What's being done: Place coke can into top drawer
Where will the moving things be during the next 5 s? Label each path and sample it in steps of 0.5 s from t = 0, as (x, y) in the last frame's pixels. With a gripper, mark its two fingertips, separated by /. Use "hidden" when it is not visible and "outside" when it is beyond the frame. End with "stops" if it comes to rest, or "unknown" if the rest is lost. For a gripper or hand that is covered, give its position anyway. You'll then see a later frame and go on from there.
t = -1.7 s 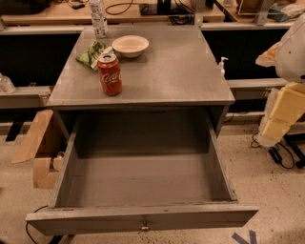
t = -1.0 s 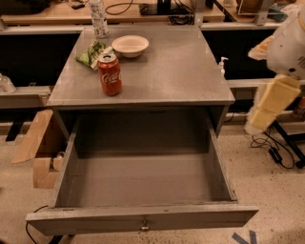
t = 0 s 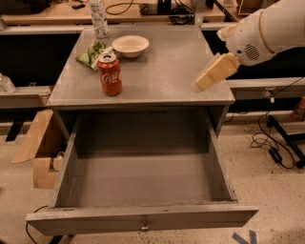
red coke can: (110, 75) (110, 75) (110, 75) (110, 75) (110, 75) (110, 75) (109, 74) (106, 72) (114, 79) (128, 91) (142, 103)
robot gripper with yellow fingers: (194, 89)/(219, 34) (172, 77)/(203, 28) (164, 77)/(195, 30) (143, 80)/(172, 39) (125, 83)/(152, 47) (109, 88)/(134, 54) (96, 86)/(117, 59) (88, 80)/(104, 60) (96, 87)/(110, 66) (108, 100)/(123, 78) (121, 113)/(135, 89)

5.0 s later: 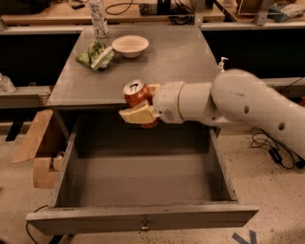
red coke can: (142, 103) (141, 109) (133, 124) (122, 143) (112, 158) (112, 159) (111, 159) (111, 162) (114, 174) (116, 175) (117, 176)
robot gripper with yellow fingers: (121, 113)/(135, 89) (121, 118)/(135, 94) (114, 133)/(127, 110) (104, 153)/(117, 130) (96, 168)/(108, 146) (95, 168)/(107, 147) (94, 168)/(107, 146) (93, 172)/(109, 143) (94, 185)/(116, 136) (97, 168)/(117, 125) (104, 143)/(121, 112)

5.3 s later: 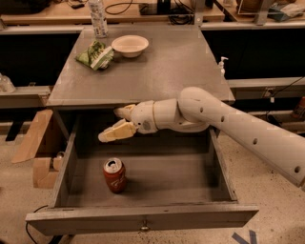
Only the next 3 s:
robot gripper with yellow fingers: (100, 138)/(115, 112) (102, 126)/(106, 116) (102, 100)/(103, 96) (102, 77)/(102, 74) (103, 72)/(104, 69) (126, 65)/(125, 62) (161, 53)/(159, 50)

